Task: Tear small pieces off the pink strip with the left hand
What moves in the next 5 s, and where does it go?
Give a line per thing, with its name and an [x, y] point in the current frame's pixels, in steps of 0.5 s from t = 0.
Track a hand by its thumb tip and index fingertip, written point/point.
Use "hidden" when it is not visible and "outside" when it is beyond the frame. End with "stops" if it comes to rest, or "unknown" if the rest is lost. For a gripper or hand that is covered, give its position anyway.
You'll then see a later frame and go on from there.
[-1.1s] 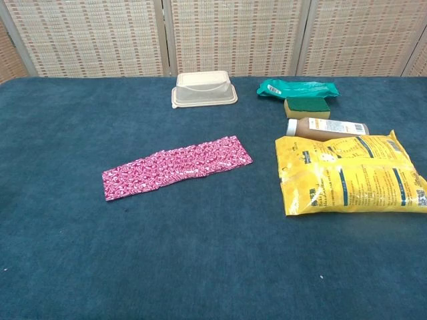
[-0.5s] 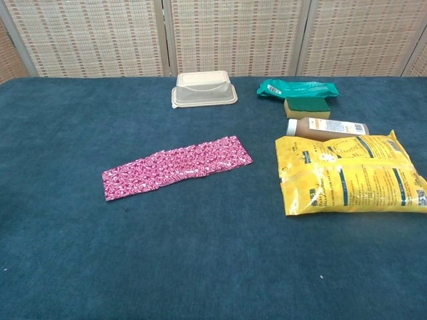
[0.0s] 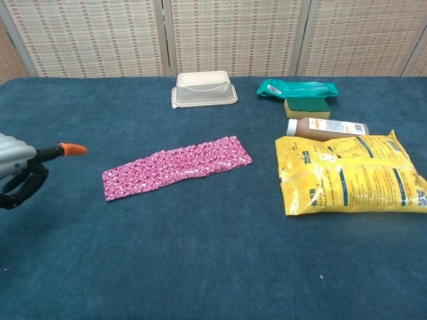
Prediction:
pink patterned packet: [118, 183] [118, 183] [112, 182] [75, 196] [20, 220] [9, 225] stops
pink patterned packet: [122, 181] [122, 181] [122, 181] [122, 181] [122, 181] [122, 181] [122, 181] [111, 179] [76, 171] [57, 165] [57, 165]
left robot hand: [44, 170]/[87, 151] [80, 186]/[119, 172] [82, 196]/[122, 181] [51, 209]/[86, 195] [9, 226]/[31, 216] [49, 178]/[92, 158] [92, 181]/[129, 168] [82, 181]/[113, 177] [47, 172]/[78, 169] [28, 156]/[61, 144] [29, 144]/[66, 119]

